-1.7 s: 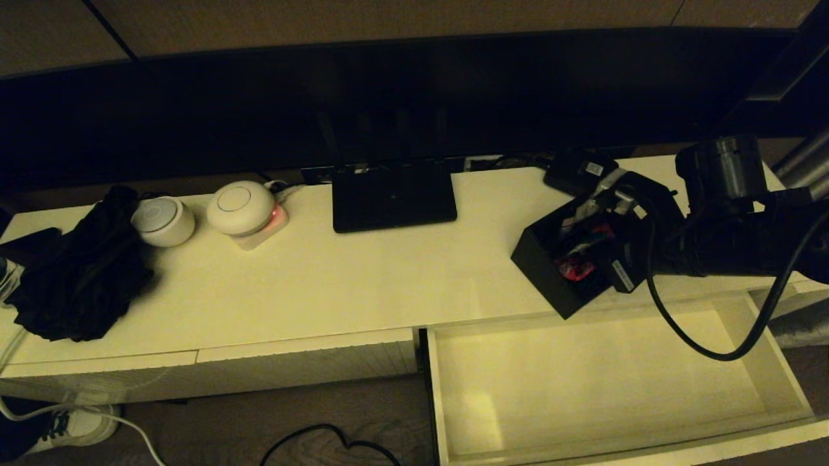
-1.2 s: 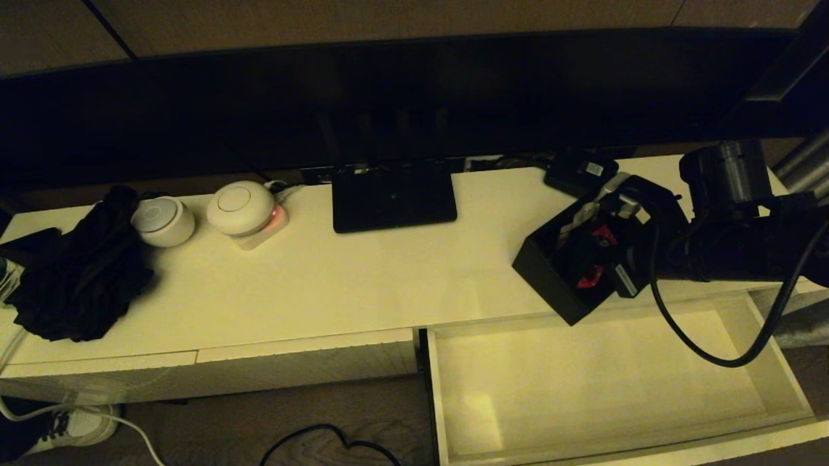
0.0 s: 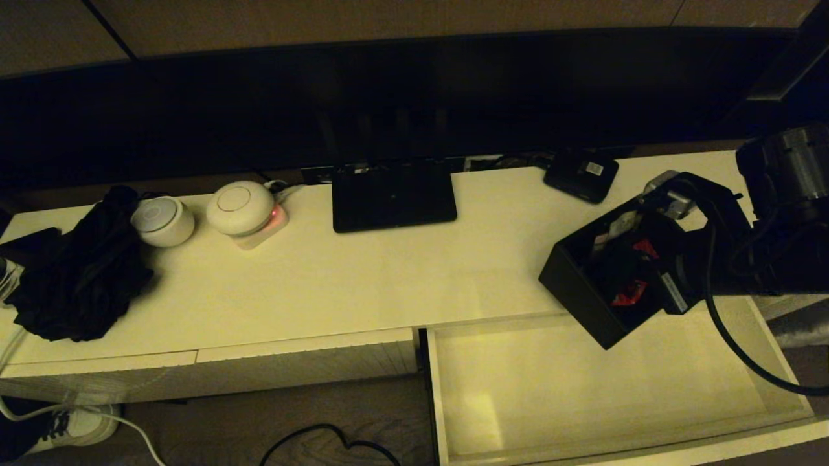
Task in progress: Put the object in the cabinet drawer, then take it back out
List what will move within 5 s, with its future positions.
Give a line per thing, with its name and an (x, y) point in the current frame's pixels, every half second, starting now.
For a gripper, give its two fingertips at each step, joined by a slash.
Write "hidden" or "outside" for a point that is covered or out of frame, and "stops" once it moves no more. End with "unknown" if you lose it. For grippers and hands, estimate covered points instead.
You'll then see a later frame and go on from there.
black box with packets: (611, 273) (641, 307) (671, 339) (681, 363) (673, 365) (659, 358) (646, 351) (642, 355) (647, 374) (640, 379) (634, 376)
robot's right gripper: (624, 274)/(627, 272) (651, 307)/(654, 305) (685, 341)/(688, 340) (692, 367)/(695, 366) (681, 374)/(684, 373) (660, 361)/(663, 360) (646, 349)/(649, 349) (646, 357)/(648, 356) (653, 378)/(656, 377) (645, 380)/(648, 379) (639, 381)/(642, 381)

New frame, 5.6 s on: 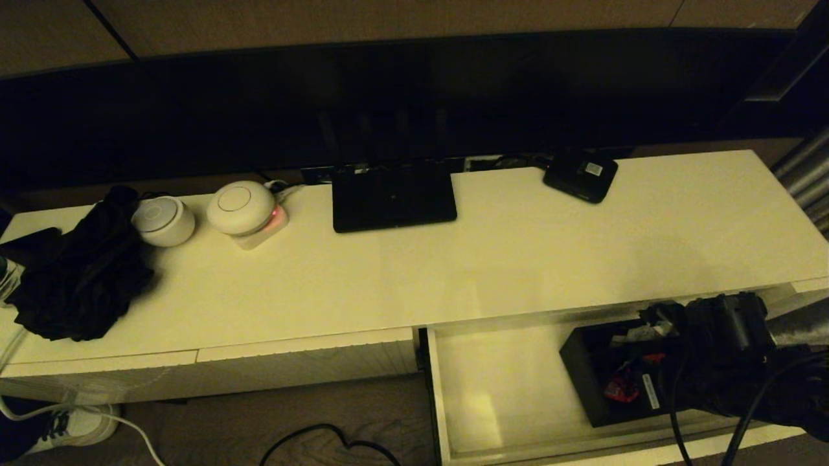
robot's right gripper: (629, 376)/(632, 376) (626, 374)/(628, 374) (618, 375)/(641, 371) (612, 371)/(656, 362) (629, 362)/(684, 349) (664, 381)/(717, 362) (729, 416)/(731, 414) outside outside outside outside

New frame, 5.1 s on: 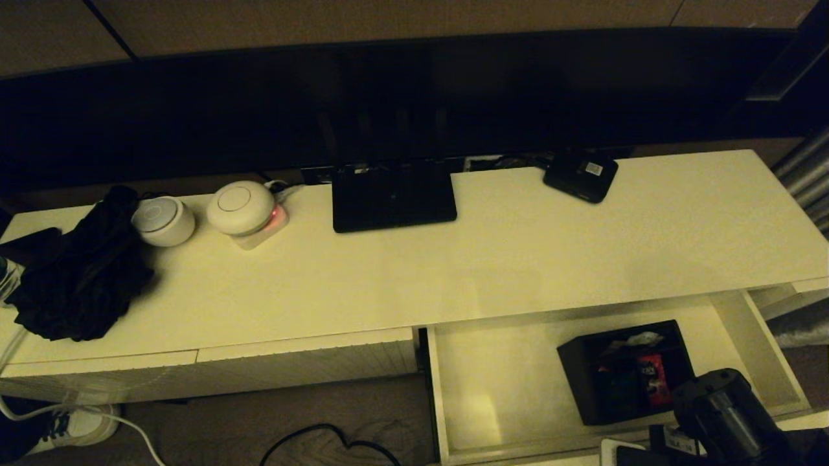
black box with packets: (628, 371) (619, 342) (609, 313) (601, 289) hidden hidden hidden hidden hidden hidden hidden
white cabinet drawer: (613, 378) (606, 352) (600, 327) (594, 301) (591, 291) stops
robot's right gripper: outside (601, 426)/(602, 424) (592, 375)/(593, 374) (580, 336)/(580, 335) (578, 323)/(578, 322) (622, 339)/(623, 337) (737, 401)/(738, 400) outside outside (689, 444)/(689, 442) (627, 438)/(627, 437)

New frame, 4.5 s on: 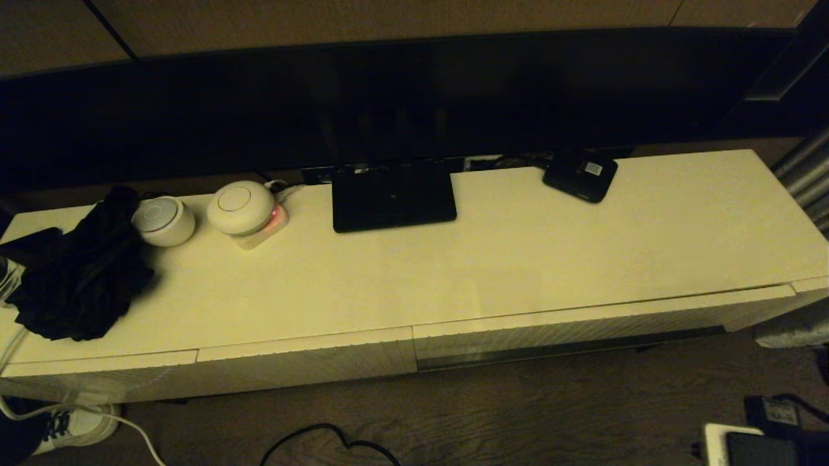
white cabinet drawer: (591, 291) (591, 291) (591, 291) (591, 291) (591, 291) (591, 291) (591, 291) (591, 292) (594, 303) (598, 315) (601, 326)
robot's right gripper: (696, 448)/(696, 446) (628, 437)/(627, 436) (614, 449)/(606, 416) outside/(596, 404) (597, 451)/(584, 385) (584, 430)/(574, 366) (575, 414)/(567, 353) (572, 412)/(564, 352) (573, 420)/(564, 359) (581, 442)/(568, 377) (588, 465)/(572, 396)

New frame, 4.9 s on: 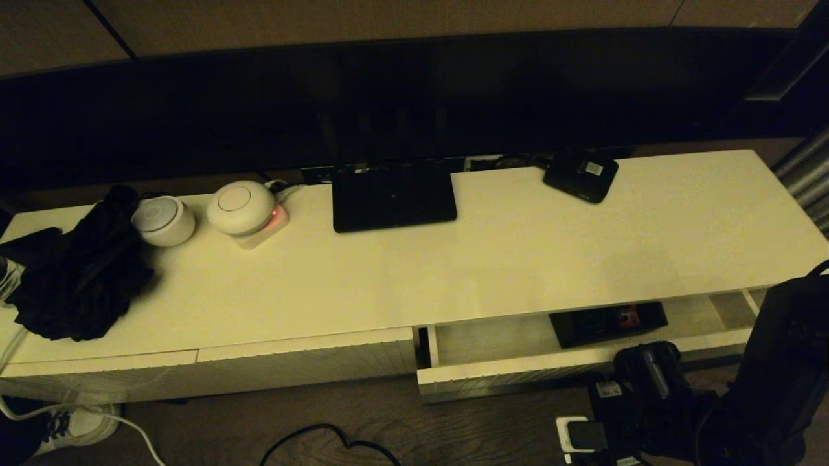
robot's right gripper: (586, 461)/(571, 393) outside/(579, 403) outside/(594, 401) outside/(639, 443) outside (751, 461)/(751, 459) (690, 407)/(691, 407) (642, 367)/(643, 367) (624, 348)/(625, 348) (605, 335)/(606, 335) (600, 323)/(601, 323)

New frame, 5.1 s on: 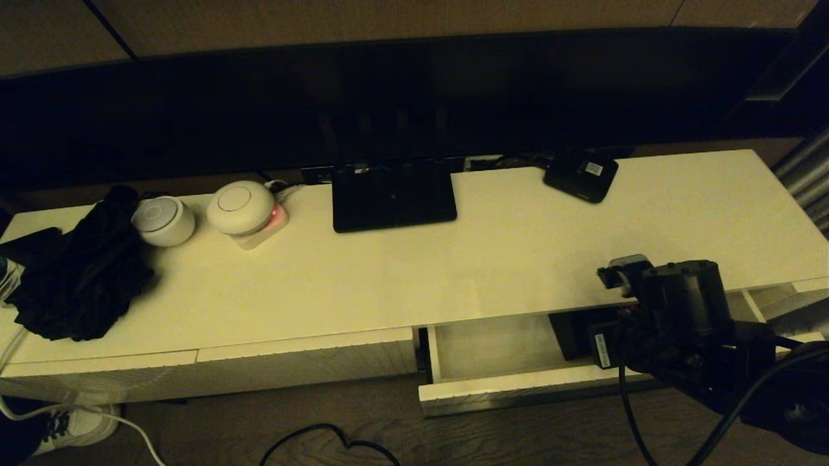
black box with packets: (610, 318) (610, 318) (611, 325) (614, 336) (616, 343) (620, 352) (626, 363) (628, 366) stops
white cabinet drawer: (605, 337) (605, 337) (606, 342) (608, 351) (609, 358) (611, 367) (616, 377) (616, 380) stops
robot's right gripper: (599, 323)/(600, 323) (600, 331)/(601, 331) (606, 350)/(608, 350) (614, 367)/(615, 367) (615, 399)/(616, 399) (627, 430)/(628, 430) (642, 452)/(643, 452) (639, 465)/(640, 465) (641, 405)/(643, 404) (675, 357)/(677, 357) (688, 366)/(690, 366)

